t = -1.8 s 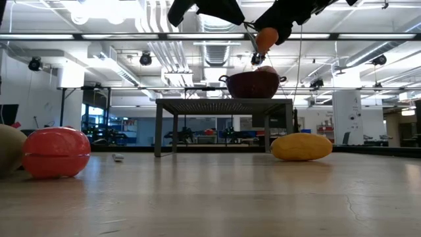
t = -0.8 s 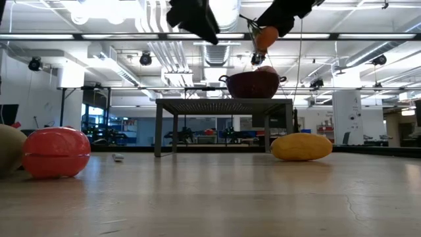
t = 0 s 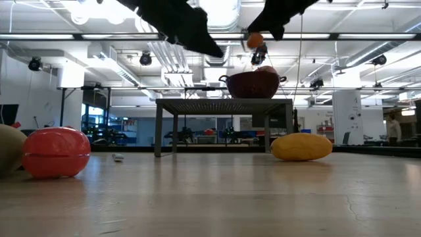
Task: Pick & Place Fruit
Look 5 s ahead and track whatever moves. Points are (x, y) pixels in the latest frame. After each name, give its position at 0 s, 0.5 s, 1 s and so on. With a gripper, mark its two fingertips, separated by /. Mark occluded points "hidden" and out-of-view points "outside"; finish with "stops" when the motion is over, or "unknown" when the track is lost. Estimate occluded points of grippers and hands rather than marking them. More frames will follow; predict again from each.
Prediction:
orange fruit with green leaves: (255, 41) (250, 57) (245, 73) (251, 79) (253, 80) (253, 80) (253, 80) stops
robot's left gripper: (210, 49)/(219, 54) (211, 45)/(222, 47) (209, 44)/(220, 47) (209, 44)/(221, 46) (209, 44)/(221, 46) (210, 44)/(221, 46) (210, 43)/(221, 45) (210, 43)/(221, 45) (210, 42)/(221, 44) (210, 42)/(222, 44) (197, 46)/(202, 45)
robot's right gripper: (248, 30)/(248, 30) (233, 51)/(233, 51) (237, 68)/(237, 68) (244, 77)/(244, 77) (245, 79)/(245, 80) (242, 72)/(244, 74) (244, 79)/(245, 79) (246, 79)/(246, 79) (258, 34)/(258, 34) (280, 33)/(280, 33) (305, 68)/(305, 68)

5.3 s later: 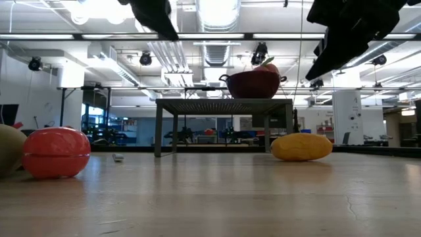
red toy tomato: (56, 153) (56, 153) (56, 153) (56, 153) (56, 153) (55, 153) (57, 153) (59, 149) (107, 102) (191, 46) (226, 51)
robot's left gripper: (174, 38)/(167, 24) outside (55, 24)/outside (79, 62)/(27, 44) (86, 104)/(37, 102) (82, 140)/(32, 146) (84, 147)/(34, 155) (84, 144)/(42, 150) (121, 97)/(96, 103) (192, 13)/(197, 23) (220, 42)/(225, 48)
robot's right gripper: (307, 79)/(307, 79) (306, 78)/(306, 78) (301, 72)/(301, 72) (298, 68)/(298, 68) (297, 67)/(297, 67) (297, 67)/(297, 67) (297, 67)/(297, 67) (297, 67)/(297, 67) (297, 67)/(297, 67) (298, 72)/(298, 72) (297, 65)/(297, 65)

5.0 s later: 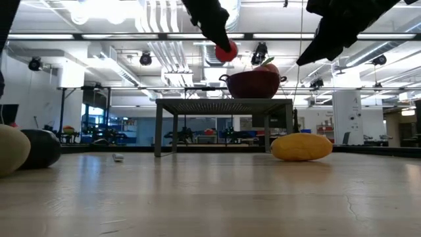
red toy tomato: (226, 51) (233, 45) (229, 34) (216, 27) (212, 21) (216, 15) (226, 26) (235, 36) (245, 42) (248, 42) (249, 44)
robot's left gripper: (220, 42)/(225, 48) (223, 43)/(229, 44) (230, 33)/(230, 19) (208, 33)/(204, 12) (211, 31)/(206, 9) (216, 23)/(210, 0) (216, 23)/outside (198, 49)/(198, 29) (184, 56)/(190, 51) (208, 55)/(216, 46) (207, 54)/(215, 42)
robot's right gripper: (297, 65)/(297, 65) (301, 66)/(301, 66) (270, 31)/(270, 31) (246, 35)/(240, 31) (222, 21)/(216, 11) (218, 21)/(213, 12) (217, 20)/(214, 13) (224, 30)/(219, 24) (248, 50)/(244, 46) (253, 33)/(252, 33) (252, 41)/(254, 42)

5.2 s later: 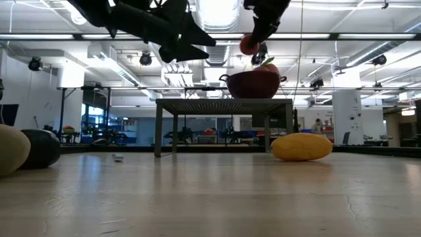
red toy tomato: (249, 45) (242, 53) (242, 61) (242, 71) hidden hidden hidden hidden hidden hidden hidden
robot's left gripper: (207, 55)/(214, 43) (207, 55)/(214, 42) (207, 54)/(215, 42) (207, 54)/(215, 41) (208, 54)/(215, 40) (208, 54)/(215, 40) (208, 54)/(215, 40) (208, 54)/(215, 40) (204, 58)/(210, 45) (177, 53)/(177, 39) (133, 48)/(114, 28)
robot's right gripper: (250, 48)/(252, 49) (242, 55)/(244, 56) (243, 64)/(245, 65) (242, 70)/(245, 71) (244, 85)/(246, 86) (244, 84)/(247, 85) (244, 71)/(246, 73) (248, 39)/(250, 42) (256, 40)/(259, 45) (270, 32)/(270, 36) (280, 48)/(279, 50)

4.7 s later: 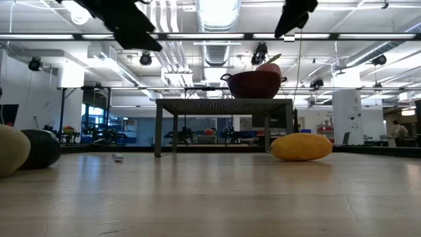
dark green avocado: (34, 149) (34, 149) (34, 149) (34, 149) (34, 149) (34, 149) (34, 149) (35, 149) (66, 109) (175, 18) hidden
robot's left gripper: (160, 48)/(155, 30) (111, 61)/(91, 40) (67, 93)/(38, 83) (56, 113)/(15, 111) (54, 130)/(9, 132) (50, 150)/(2, 157) (52, 153)/(9, 160) (50, 153)/(13, 160) (79, 118)/(56, 117) (183, 32)/(177, 14) (221, 0)/outside
robot's right gripper: (276, 34)/(275, 38) (282, 57)/(282, 58) (277, 55)/(277, 58) (276, 54)/(276, 58) (277, 57)/(277, 62) (281, 65)/(280, 68) (278, 64)/(278, 66) (278, 65)/(278, 66) (276, 63)/(275, 64) (275, 54)/(274, 53) (279, 16)/(279, 16)

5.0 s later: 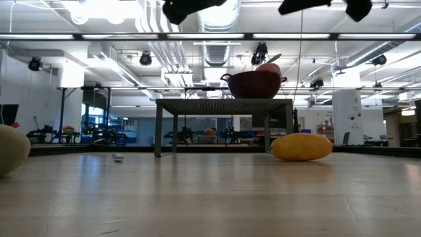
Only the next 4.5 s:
robot's left gripper: (221, 0)/outside outside outside outside outside outside outside outside outside outside
robot's right gripper: (279, 16)/(279, 16) outside outside outside outside outside outside outside outside outside

